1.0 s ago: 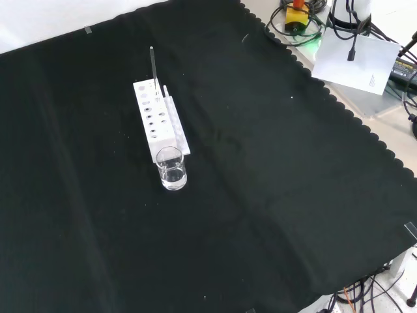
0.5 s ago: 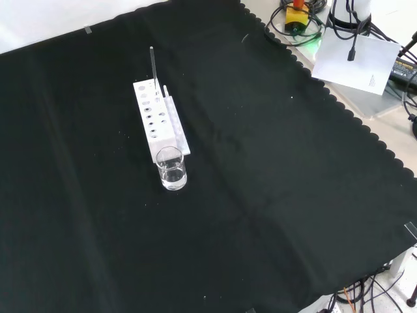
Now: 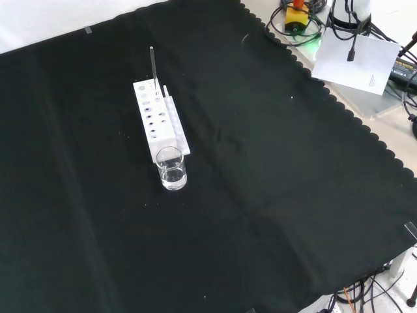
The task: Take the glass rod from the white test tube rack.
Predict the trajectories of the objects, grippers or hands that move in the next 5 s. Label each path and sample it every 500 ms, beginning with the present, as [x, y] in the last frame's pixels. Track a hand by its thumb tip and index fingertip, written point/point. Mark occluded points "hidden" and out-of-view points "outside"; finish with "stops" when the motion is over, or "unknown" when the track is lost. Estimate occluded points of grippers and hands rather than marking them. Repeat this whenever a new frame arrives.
white five-fingered robot hand: outside outside outside outside [158, 10]/[103, 1] [159, 21]/[107, 7] [166, 32]/[117, 20] [167, 41]/[119, 30] [168, 49]/[124, 42] [167, 57]/[131, 54] [166, 62]/[137, 63]

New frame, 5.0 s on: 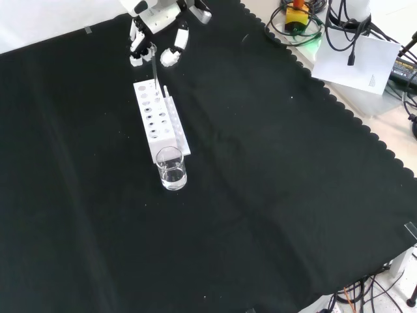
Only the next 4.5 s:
clear glass rod: [156, 84] [152, 85] [152, 85] [154, 85] [154, 85] [152, 85] [151, 82] [150, 79] [148, 64] [143, 33]
white five-fingered robot hand: [166, 62]/[137, 63] [164, 62]/[135, 64] [160, 59]/[138, 63] [157, 60]/[142, 64] [155, 63]/[145, 65] [154, 62]/[144, 67] [153, 59]/[144, 63] [153, 56]/[145, 60] [150, 37]/[141, 40] outside

